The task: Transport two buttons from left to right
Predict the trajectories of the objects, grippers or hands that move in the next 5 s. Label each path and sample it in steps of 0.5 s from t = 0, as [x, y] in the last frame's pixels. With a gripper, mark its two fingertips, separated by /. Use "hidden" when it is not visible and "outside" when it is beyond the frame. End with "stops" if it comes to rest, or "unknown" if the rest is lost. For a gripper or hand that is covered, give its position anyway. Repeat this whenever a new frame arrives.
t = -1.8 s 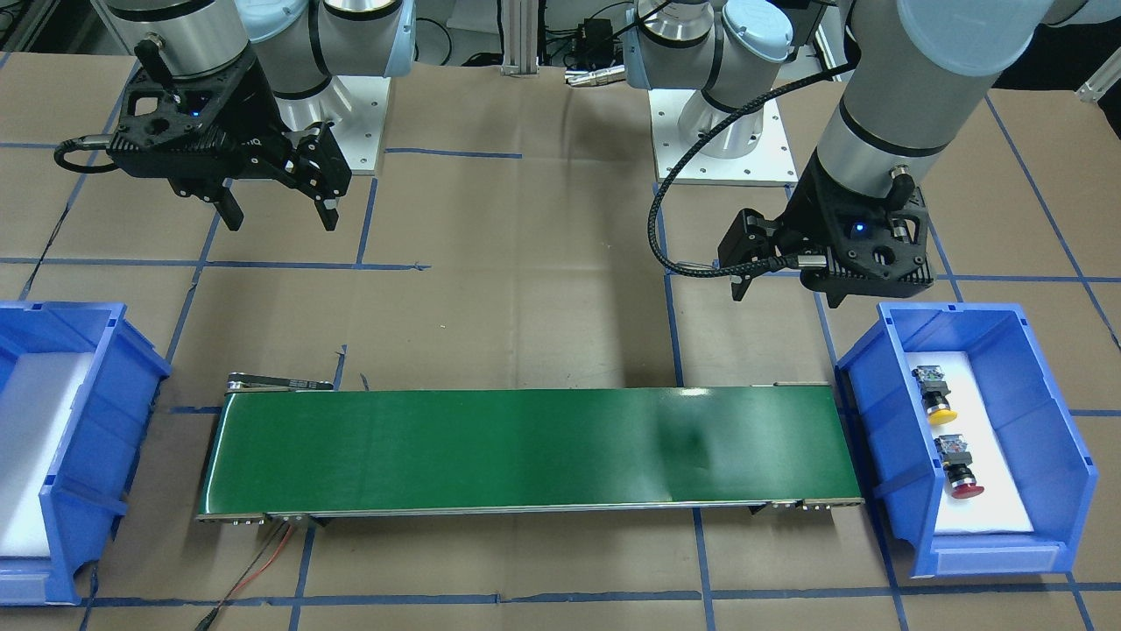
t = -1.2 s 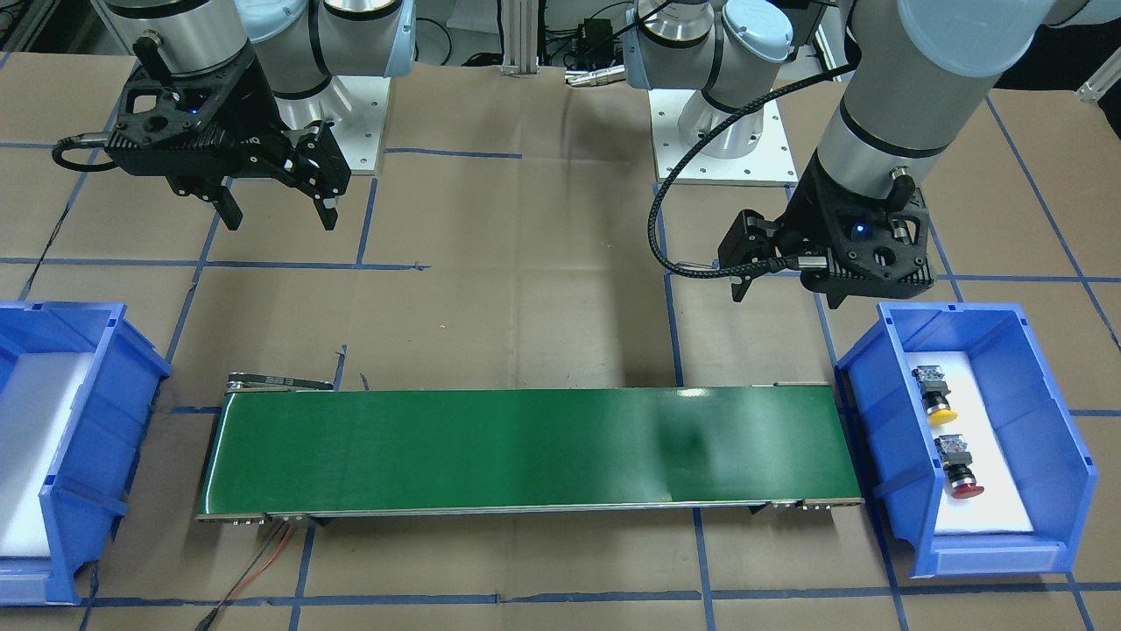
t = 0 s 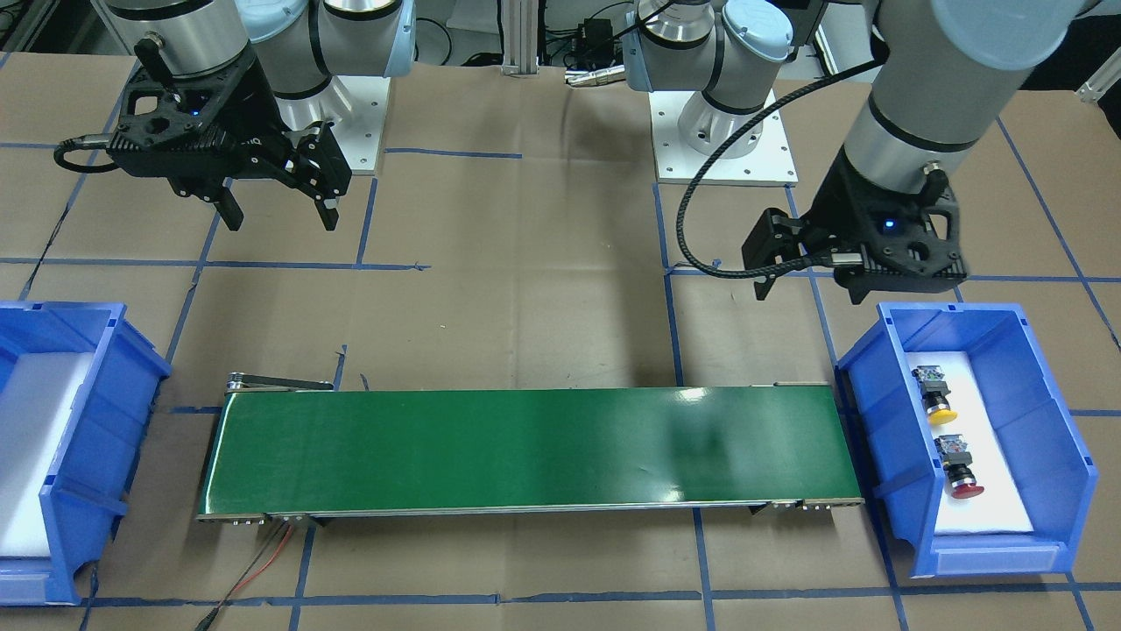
yellow push button: [935, 394] [935, 394] [935, 394] [935, 394] [935, 394] [935, 394] [935, 394] [935, 394] [935, 394] [940, 392] [984, 381]
robot's left gripper: [849, 299]/[763, 295] [955, 303]/[870, 303] [1081, 290]/[1006, 294] [1072, 309]/[1002, 310] [1027, 354]/[962, 353] [1001, 379]/[939, 378] [973, 390]/[913, 388] [961, 393]/[903, 391] [957, 393]/[904, 391] [953, 396]/[927, 396] [997, 391]/[969, 391]

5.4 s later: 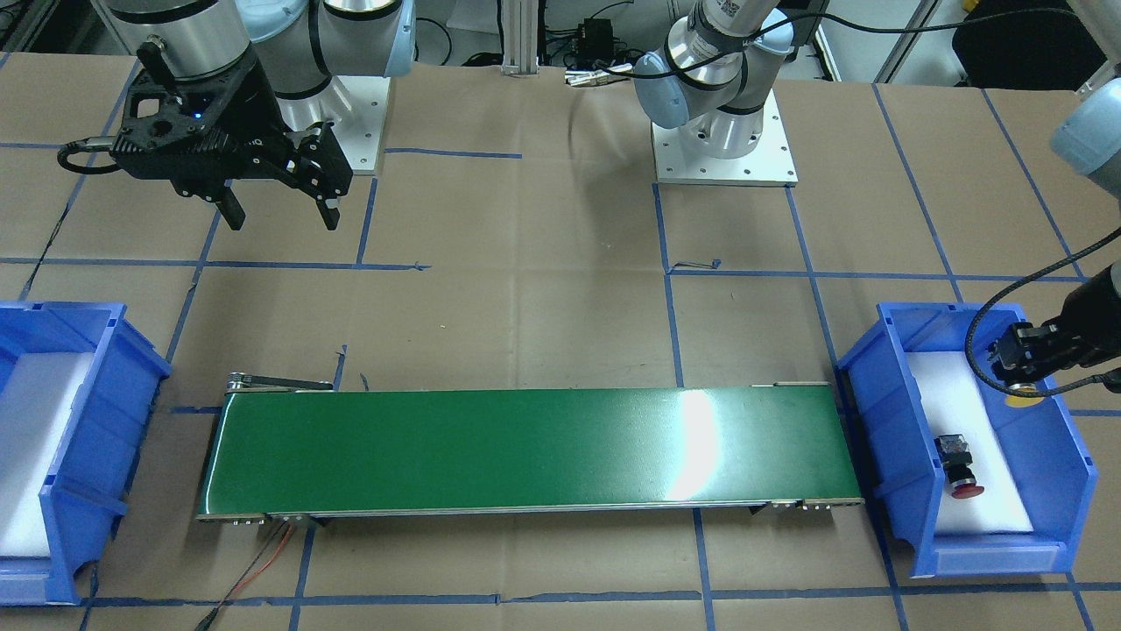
yellow push button: [1016, 373] [975, 391] [869, 412] [780, 430] [759, 437] [739, 444] [720, 449] [706, 450] [691, 452] [676, 450] [661, 450]
robot's left gripper: [1027, 376]/[997, 375] [999, 391]/[967, 391] [868, 417]/[836, 418] [790, 427]/[759, 429] [764, 447]/[735, 449] [789, 446]/[729, 450] [839, 421]/[762, 426] [896, 421]/[815, 424] [997, 427]/[920, 428] [1044, 448]/[969, 448] [1052, 460]/[982, 459]

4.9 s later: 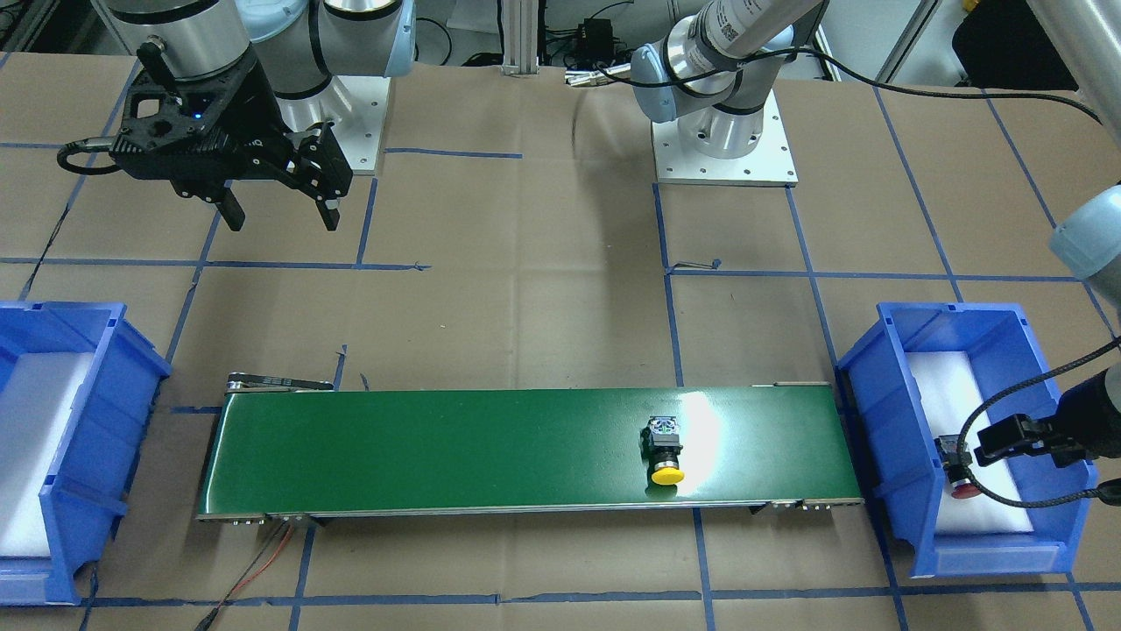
yellow push button: [664, 450] [649, 450] [635, 450] [621, 451] [607, 452] [593, 452] [580, 452] [566, 452] [553, 452] [541, 452] [526, 454]
red push button: [958, 466] [958, 466] [958, 466] [964, 465] [983, 462] [1022, 438] [1022, 417] [991, 410] [917, 415] [837, 422] [798, 438]
robot's left gripper: [1053, 459]/[982, 458] [1027, 471]/[960, 470] [996, 466]/[933, 465] [986, 463]/[927, 462] [980, 467]/[953, 466] [1032, 439]/[1002, 439] [1054, 407]/[1022, 406] [1012, 408]/[978, 405] [911, 412]/[876, 406] [840, 420]/[808, 415] [813, 439]/[784, 436]

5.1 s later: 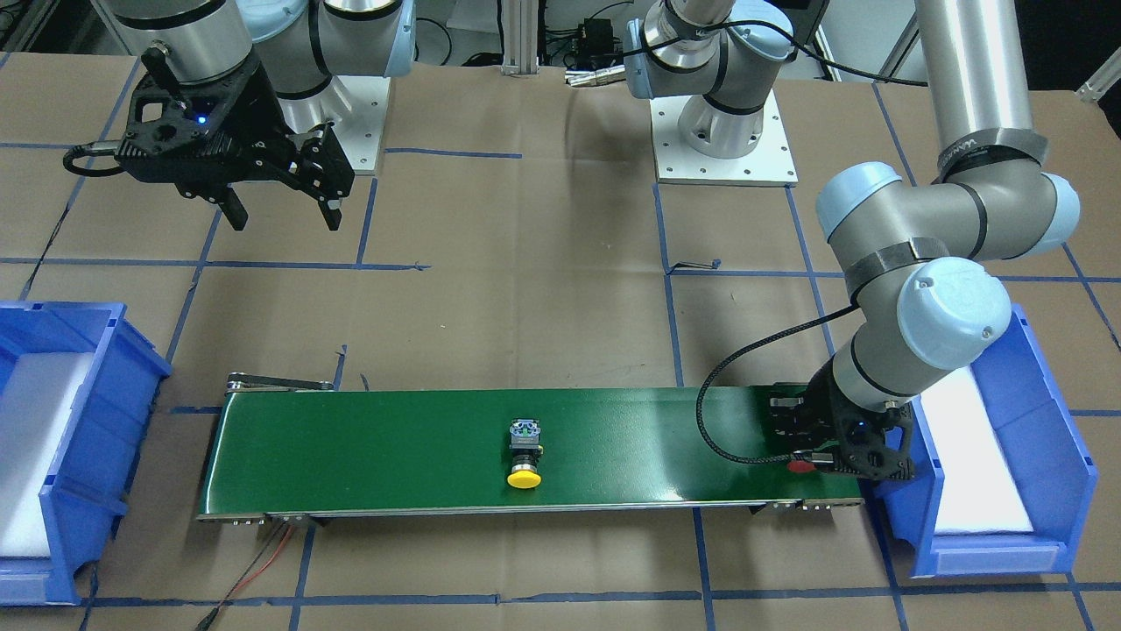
yellow push button: [524, 454] [509, 454] [495, 454] [479, 454] [463, 454] [447, 454] [431, 454] [415, 455] [398, 456] [379, 456] [363, 457]
red push button: [795, 440] [789, 443] [783, 447] [769, 447] [755, 447] [739, 447] [723, 447] [708, 448] [693, 449] [676, 449] [660, 450]
robot's left gripper: [812, 439]/[782, 436] [810, 441]/[781, 438] [840, 445]/[779, 439] [878, 423]/[799, 417] [832, 366]/[747, 358] [803, 307]/[723, 298] [809, 297]/[728, 290] stops
robot's right gripper: [333, 225]/[247, 225] [333, 225]/[247, 225] [333, 225]/[248, 225] [336, 240]/[252, 240] [345, 280]/[265, 279] [345, 314]/[265, 313] [346, 344]/[266, 343] [346, 367]/[267, 365] [348, 373]/[270, 371] [355, 397]/[279, 395] [361, 427]/[288, 425]

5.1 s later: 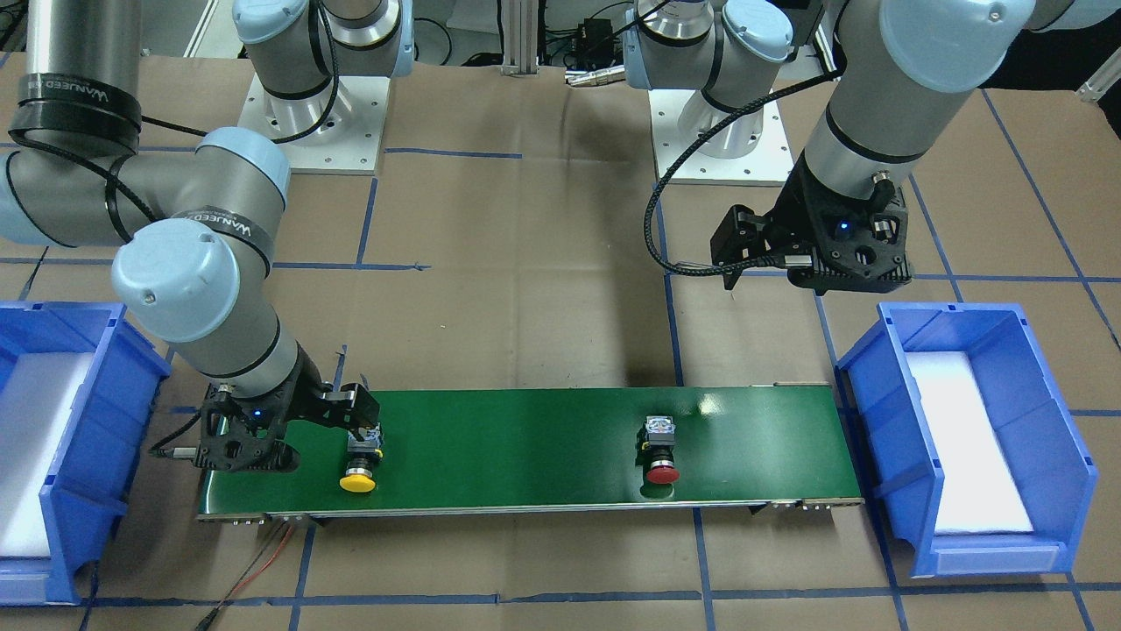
yellow push button: [361, 457] [344, 458] [331, 459] [268, 453] [186, 443] hidden hidden [13, 388] [29, 393] [45, 397] [58, 401]
red push button: [659, 450] [643, 450] [626, 450] [611, 451] [595, 452] [578, 452] [561, 452] [544, 452] [527, 453] [510, 453] [493, 454]
robot's right gripper: [361, 431]/[288, 429] [365, 445]/[293, 443] [365, 450]/[300, 448] [337, 445]/[306, 443] [197, 428]/[160, 427] outside [6, 379]/outside [46, 383]/[15, 385] [81, 393]/[52, 396] [90, 396]/[53, 399] [96, 393]/[29, 398]

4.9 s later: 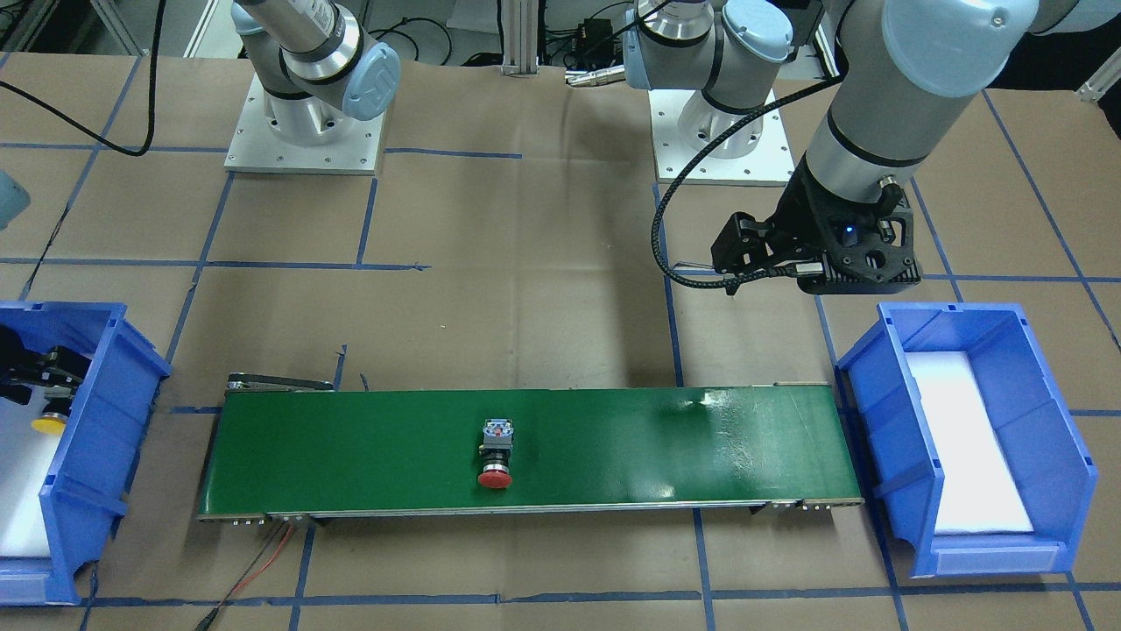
red push button: [496, 454] [477, 454] [459, 454] [441, 454] [422, 455] [403, 455] [385, 456] [369, 457] [352, 457] [337, 455] [322, 451]
robot's right gripper: [97, 393]/[31, 398] [71, 395]/outside [21, 383]/outside [138, 366]/[49, 362] [299, 365]/[216, 364] [342, 377]/[262, 378] [347, 404]/[270, 406] [354, 418]/[279, 419] [357, 424]/[284, 425] [361, 439]/[290, 440] [353, 442]/[302, 442]

